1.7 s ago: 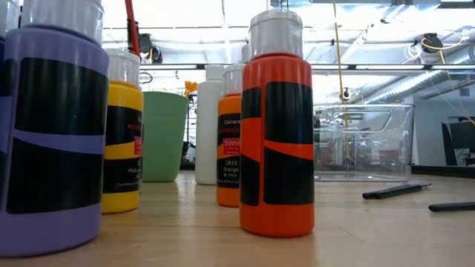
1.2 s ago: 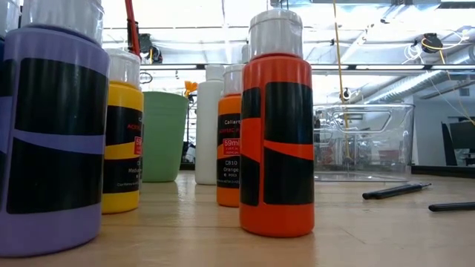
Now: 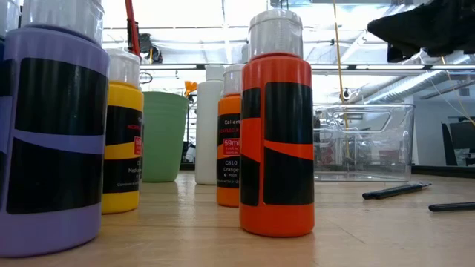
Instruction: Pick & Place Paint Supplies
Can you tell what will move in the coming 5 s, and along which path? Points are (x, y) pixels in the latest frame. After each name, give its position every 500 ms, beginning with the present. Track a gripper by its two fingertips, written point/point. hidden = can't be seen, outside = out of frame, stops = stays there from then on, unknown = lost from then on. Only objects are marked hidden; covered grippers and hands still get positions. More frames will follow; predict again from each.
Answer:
thin black paintbrush: (466, 206) (466, 206) (466, 206) (466, 206) (466, 206) hidden hidden hidden hidden (170, 37) (171, 73)
black paintbrush with wide dark bristles: (402, 191) (402, 191) (402, 191) (402, 191) (404, 190) (410, 189) (414, 188) stops
black paintbrush with silver ferrule: (389, 191) (389, 191) (389, 191) (389, 191) (383, 189) (368, 186) (356, 184) stops
black robot gripper: (369, 29)/(368, 25) outside outside outside outside outside outside outside outside (202, 35)/(207, 34) (203, 51)/(207, 51)

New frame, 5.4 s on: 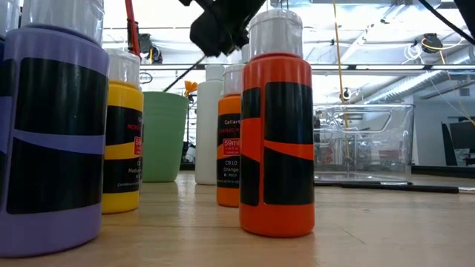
thin black paintbrush: (177, 80) (178, 94) (172, 112) (163, 133) stops

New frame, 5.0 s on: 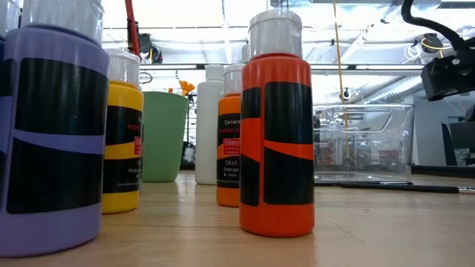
black paintbrush with wide dark bristles: (414, 188) (414, 188) (427, 189) (440, 189) hidden (364, 196) (364, 196) (363, 195) (356, 194) (356, 194) (365, 195)
black robot gripper: outside outside outside outside outside outside outside (429, 170)/(459, 162) (434, 185)/(461, 187) (408, 161)/(429, 166) (406, 187)/(426, 200)

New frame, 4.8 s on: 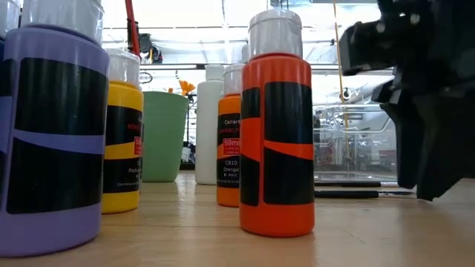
black paintbrush with wide dark bristles: (356, 194) (378, 195) (400, 196) (429, 83) hidden hidden (180, 50) (174, 53) (178, 66) (183, 84) (175, 108)
black robot gripper: (406, 187)/(426, 200) outside outside outside outside outside (212, 41)/(216, 40) (206, 39)/(209, 38) (209, 47)/(213, 47) (210, 57)/(214, 57) (208, 73)/(215, 76)

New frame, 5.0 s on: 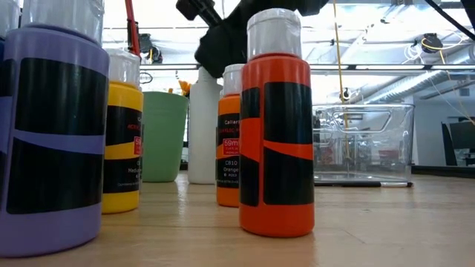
black robot gripper: (208, 73)/(215, 76) (207, 59)/(232, 59) (269, 35)/(280, 34) (331, 11)/(329, 9) outside outside (355, 42)/(353, 36) outside (401, 71)/(413, 75) (419, 144)/(441, 152) (403, 168)/(421, 180)

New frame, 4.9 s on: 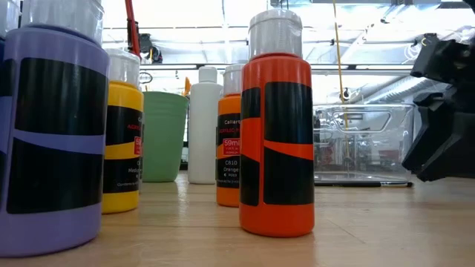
black paintbrush with silver ferrule: (356, 184) (356, 184) (357, 184) (359, 173) (361, 156) hidden hidden (184, 87) (174, 90) hidden hidden
clear plastic bin: (355, 142) (351, 142) (347, 142) (343, 142) stops
black robot gripper: (405, 166)/(422, 179) (399, 174)/(414, 185) (399, 181)/(408, 188) (404, 171)/(410, 175) (407, 153)/(413, 157) outside outside (205, 50)/(210, 52) (196, 53)/(200, 56) outside outside

